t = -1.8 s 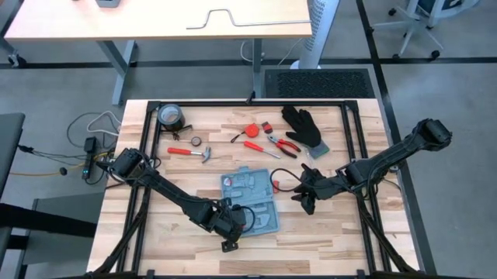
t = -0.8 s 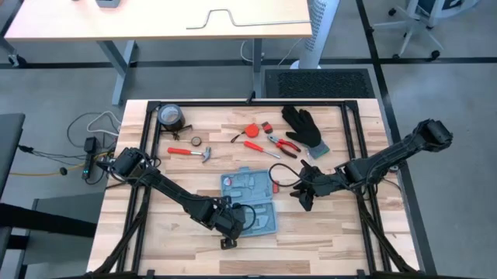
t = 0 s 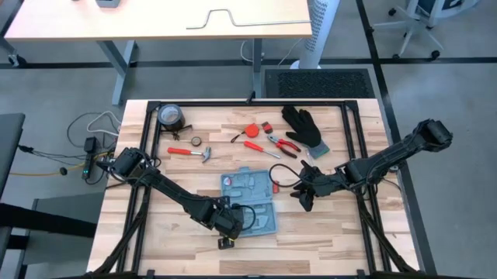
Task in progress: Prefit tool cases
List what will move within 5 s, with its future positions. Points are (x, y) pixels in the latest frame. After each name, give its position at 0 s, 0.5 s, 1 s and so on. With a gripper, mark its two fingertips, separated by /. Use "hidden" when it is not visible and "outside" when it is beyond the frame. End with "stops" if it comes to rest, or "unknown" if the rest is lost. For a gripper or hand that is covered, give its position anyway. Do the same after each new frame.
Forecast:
blue plastic tool case: (248, 203) (248, 201) (246, 200) (245, 199) (245, 198) (245, 198) (245, 198) (249, 196) stops
red bit holder: hidden hidden hidden hidden hidden hidden (226, 215) (232, 214) (237, 212) (238, 213) (238, 218)
left gripper: (230, 220)/(228, 216) (228, 218)/(227, 214) (228, 216)/(226, 213) (228, 215)/(226, 211) (221, 213)/(215, 208) (210, 211)/(197, 203) (207, 213)/(191, 205) (218, 220)/(209, 210) (226, 223)/(220, 211) stops
right gripper: (290, 195)/(301, 160) (284, 198)/(301, 160) (284, 200)/(299, 162) (283, 202)/(297, 165) (277, 205)/(291, 168) (268, 208)/(281, 171) (253, 211)/(263, 176) (242, 212)/(247, 178) (242, 210)/(246, 177) (242, 210)/(245, 176) (244, 215)/(245, 180)

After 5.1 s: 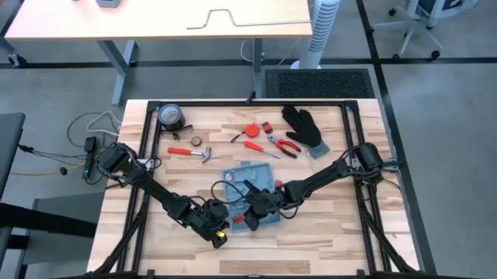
left gripper: (229, 226)/(222, 211) (229, 222)/(223, 207) (230, 223)/(223, 207) (231, 228)/(223, 208) (232, 239)/(219, 212) (241, 242)/(225, 215) (243, 238)/(230, 214) (244, 235)/(232, 215) stops

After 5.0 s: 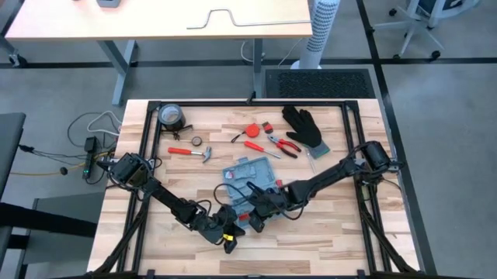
left gripper: (245, 232)/(233, 213) (245, 232)/(233, 213) (245, 232)/(233, 213) (245, 229)/(234, 212) (244, 220)/(239, 213) stops

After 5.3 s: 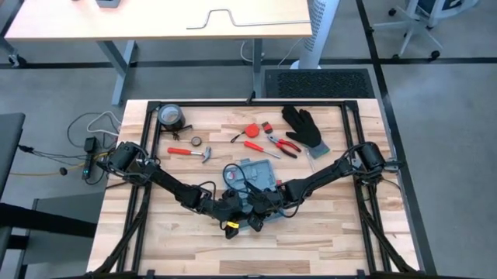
left gripper: (245, 218)/(243, 213) (245, 219)/(243, 214) (250, 221)/(248, 216) (248, 219)/(246, 215) (246, 218)/(244, 213) (244, 211)/(241, 203) (243, 203)/(239, 193) (238, 192)/(226, 169) (230, 192)/(211, 165) (224, 191)/(198, 161) (222, 191)/(199, 162)
right gripper: (248, 215)/(246, 181) (248, 215)/(248, 182) (249, 209)/(250, 173) (252, 208)/(254, 187) (254, 206)/(259, 201) (252, 205)/(256, 201) (250, 204)/(254, 200) (245, 205)/(248, 202) (233, 214)/(235, 211) (223, 222)/(224, 220) (224, 223)/(226, 220)

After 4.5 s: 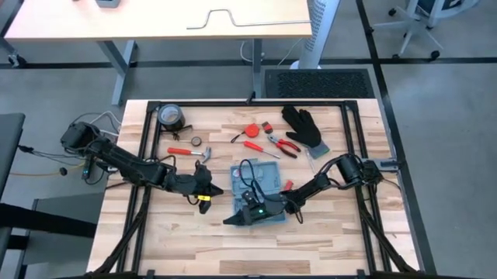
blue plastic tool case: (258, 194) (258, 194) (257, 194) (257, 195) (257, 195) (257, 195) (257, 195) (255, 195) (250, 196) stops
red bit holder: hidden hidden hidden hidden (243, 216) (243, 216) (243, 216) (241, 216) (235, 217) (231, 214) (231, 214)
left gripper: (224, 191)/(198, 161) (222, 191)/(199, 163) (222, 191)/(200, 163) (221, 191)/(200, 163) (224, 191)/(198, 161) (233, 196)/(212, 163) (249, 207)/(240, 172) (249, 211)/(249, 185) (241, 212)/(241, 195) (235, 208)/(236, 198) (235, 208)/(236, 200)
right gripper: (223, 222)/(224, 220) (224, 223)/(226, 220) (224, 223)/(226, 221) (226, 221)/(227, 218) (239, 207)/(252, 183) (265, 199)/(275, 171) (287, 203)/(294, 187) (289, 200)/(295, 187) (283, 190)/(288, 179) (284, 190)/(288, 181) (286, 199)/(289, 189)

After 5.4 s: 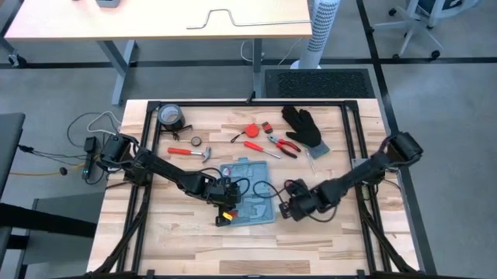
red bit holder: hidden hidden hidden hidden hidden hidden (280, 191) (274, 194) (267, 198) (264, 200) (262, 201)
left gripper: (235, 208)/(236, 201) (235, 208)/(236, 201) (235, 208)/(236, 201) (235, 208)/(236, 201) (233, 210)/(234, 202) (231, 212)/(231, 204) (224, 208)/(224, 201) (218, 204)/(216, 197) (215, 206)/(211, 197) (218, 210)/(212, 201) (223, 212)/(217, 204)
right gripper: (287, 205)/(290, 195) (286, 198)/(290, 189) (285, 191)/(289, 182) (282, 191)/(286, 182) (282, 192)/(286, 183) (283, 193)/(287, 184) (281, 195)/(284, 187) (273, 198)/(276, 190) (266, 201)/(268, 194) (263, 203)/(265, 196) (262, 204)/(263, 197)

